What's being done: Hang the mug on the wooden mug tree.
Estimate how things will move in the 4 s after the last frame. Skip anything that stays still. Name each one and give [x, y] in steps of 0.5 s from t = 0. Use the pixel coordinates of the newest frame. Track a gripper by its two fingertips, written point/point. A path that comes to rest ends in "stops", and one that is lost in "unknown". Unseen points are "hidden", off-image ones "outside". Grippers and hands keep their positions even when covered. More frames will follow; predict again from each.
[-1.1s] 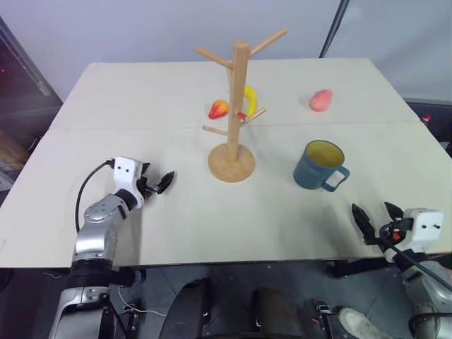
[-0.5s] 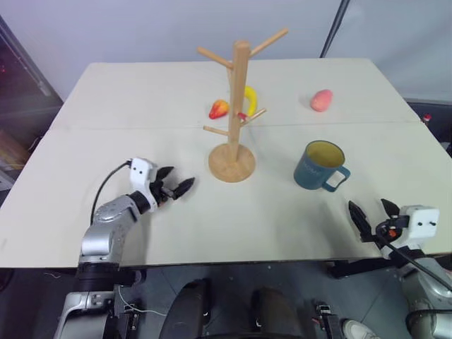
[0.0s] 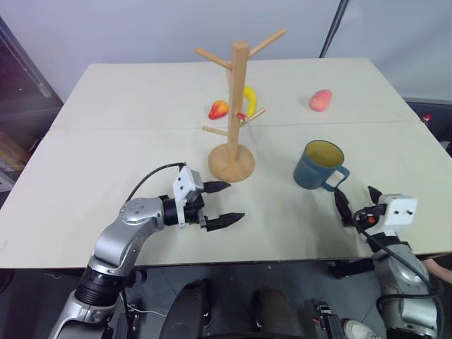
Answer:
blue mug with yellow interior: [319, 165] [319, 165] [313, 171] [304, 179] [254, 172] [244, 148] [241, 146] [238, 143] [242, 141]
left gripper: [231, 184]/[245, 214] [237, 184]/[249, 215] [234, 184]/[248, 215] [232, 185]/[246, 216] [210, 169]/[224, 198] [194, 156]/[210, 185] [194, 148]/[210, 178] [193, 140]/[210, 170] [191, 133]/[209, 162]
right gripper: [335, 187]/[368, 186] [331, 186]/[364, 185] [328, 182]/[349, 181] [324, 177]/[330, 177] [272, 150]/[276, 143] [257, 122]/[261, 117] [254, 121]/[259, 110] [253, 120]/[259, 103] [261, 109]/[271, 85]

